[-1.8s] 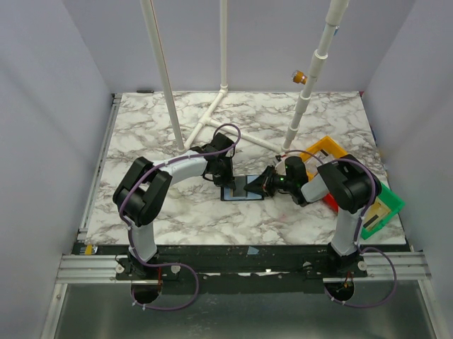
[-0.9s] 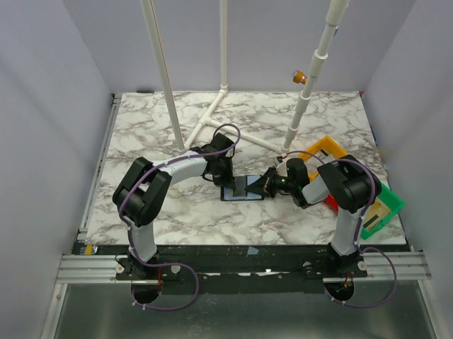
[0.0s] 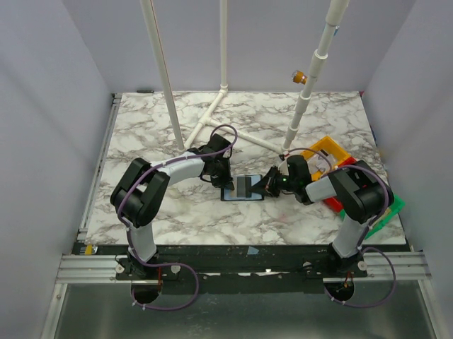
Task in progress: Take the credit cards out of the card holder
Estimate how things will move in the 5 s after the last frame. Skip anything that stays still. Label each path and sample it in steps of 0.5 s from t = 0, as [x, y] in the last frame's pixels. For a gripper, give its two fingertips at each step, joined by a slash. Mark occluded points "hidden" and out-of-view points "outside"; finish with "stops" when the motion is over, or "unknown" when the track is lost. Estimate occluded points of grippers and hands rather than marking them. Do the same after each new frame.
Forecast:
black credit card: [244, 186] [249, 184] [254, 182] [258, 179] [268, 174] [297, 170] [332, 174] [348, 182] stops
robot's left gripper: [232, 187]/[232, 187] [232, 187]/[232, 187] [232, 187]/[232, 187] [230, 185]/[230, 185] [221, 173]/[236, 171] [217, 189]/[231, 187] stops
robot's right gripper: [251, 189]/[251, 189] [257, 187]/[257, 187] [261, 183]/[261, 183] [262, 181]/[262, 181] [271, 175]/[271, 175] [301, 168]/[301, 168] [348, 175]/[348, 175] [351, 173]/[351, 173] [353, 178]/[353, 178] [350, 175]/[358, 182] [338, 164]/[355, 179]

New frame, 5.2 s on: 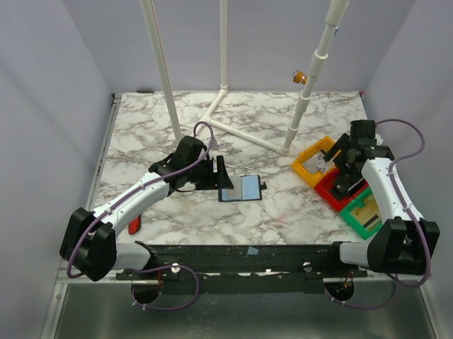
robot's left gripper: [219, 187]/[233, 186] [224, 190]/[228, 190] [229, 185]/[229, 185] [227, 187]/[227, 187] [227, 186]/[227, 186] [229, 184]/[229, 184] [231, 186]/[231, 186] [236, 185]/[236, 185] stops
robot's right gripper: [328, 161]/[346, 175] [300, 160]/[318, 172] [263, 168]/[281, 175] [250, 175]/[267, 181] [244, 180]/[262, 186] [242, 179]/[260, 184] [242, 180]/[259, 185] [241, 180]/[259, 186] [241, 184]/[255, 186] [240, 188]/[252, 189] [240, 189]/[249, 189]

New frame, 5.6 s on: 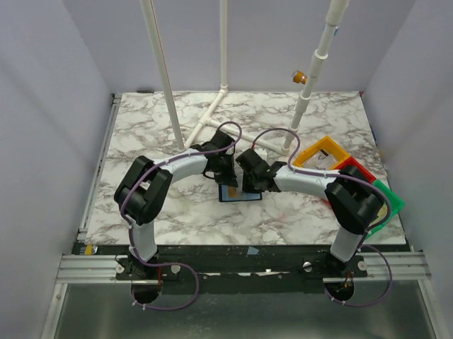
robot's left gripper: [237, 185]/[237, 185] [234, 183]/[234, 183] [237, 186]/[237, 186] [242, 183]/[242, 183] [251, 188]/[251, 188] [247, 184]/[247, 184] [227, 183]/[227, 183] [227, 185]/[227, 185] [228, 186]/[228, 186] [233, 187]/[233, 187] [234, 187]/[234, 187]
robot's right gripper: [244, 190]/[246, 190] [243, 190]/[244, 190] [243, 190]/[245, 190] [249, 176]/[258, 178] [260, 169]/[271, 172] [257, 171]/[268, 173] [243, 180]/[254, 182] [239, 184]/[249, 185] [237, 184]/[247, 185] [242, 184]/[251, 186] [239, 184]/[247, 187]

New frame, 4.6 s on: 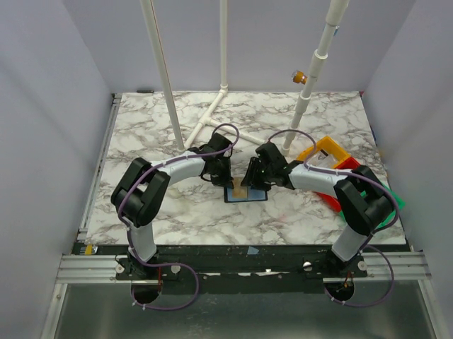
gold credit card: [240, 188] [241, 188] [242, 188] [243, 188] [244, 188] [244, 188] [244, 188] [245, 188] [245, 188] [247, 189] [250, 189]
robot's right gripper: [242, 184]/[251, 187] [239, 184]/[247, 187] [241, 183]/[247, 187] [245, 184]/[250, 188] [250, 187]/[252, 190] [249, 188]/[250, 190] [250, 190]/[250, 190] [252, 190]/[252, 190] [252, 190]/[252, 190] [255, 189]/[255, 189] [258, 190]/[258, 190]

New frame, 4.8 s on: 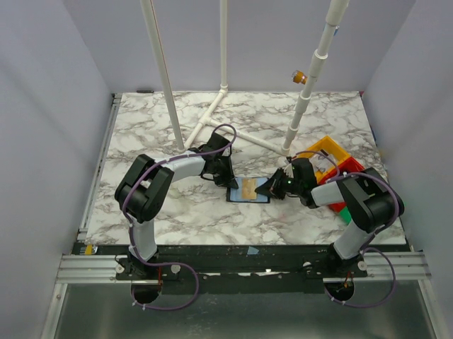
gold credit card: [248, 189] [253, 189] [256, 188] [259, 187] [260, 183] [263, 178] [274, 173] [299, 173] [327, 183] hidden [377, 198]
robot's left gripper: [237, 187]/[237, 187] [237, 187]/[237, 187] [237, 187]/[237, 187] [237, 186]/[237, 186] [231, 181]/[234, 180] [226, 171]/[241, 169] [219, 170]/[235, 170] [215, 179]/[231, 180] [217, 182]/[232, 184] stops
robot's right gripper: [256, 190]/[256, 190] [260, 189]/[260, 189] [264, 190]/[264, 190] [266, 186]/[266, 186] [265, 182]/[265, 182] [267, 177]/[267, 177] [280, 173]/[280, 173] [307, 172]/[307, 172] [335, 180]/[335, 180] [361, 183]/[361, 183] [380, 189]/[380, 189]

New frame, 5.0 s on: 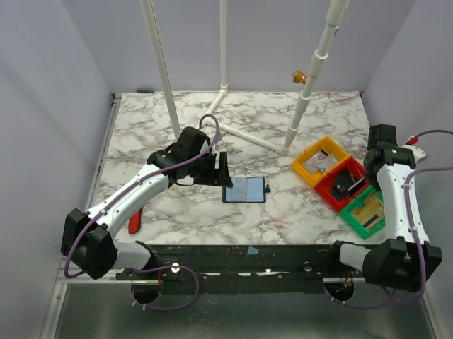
gold credit card: [377, 198] [374, 203] [370, 208] [367, 210] [367, 210] [367, 210] [367, 210] [367, 210] hidden hidden hidden
robot's left gripper: [217, 183]/[232, 185] [218, 184]/[233, 186] [218, 184]/[233, 185] [218, 184]/[233, 185] [216, 183]/[231, 184] [211, 186]/[227, 185] [224, 187]/[229, 186] [231, 187]/[231, 187] [235, 188]/[235, 188] [240, 188]/[240, 188] [245, 188]/[245, 188]
robot's right gripper: [380, 189]/[380, 189] [384, 196]/[384, 196] [382, 194]/[386, 198] [368, 184]/[386, 201] [352, 167]/[371, 187] [290, 158]/[312, 169] [268, 168]/[289, 176] [257, 175]/[278, 182] [254, 181]/[274, 188] [254, 183]/[274, 190] [253, 184]/[269, 189]

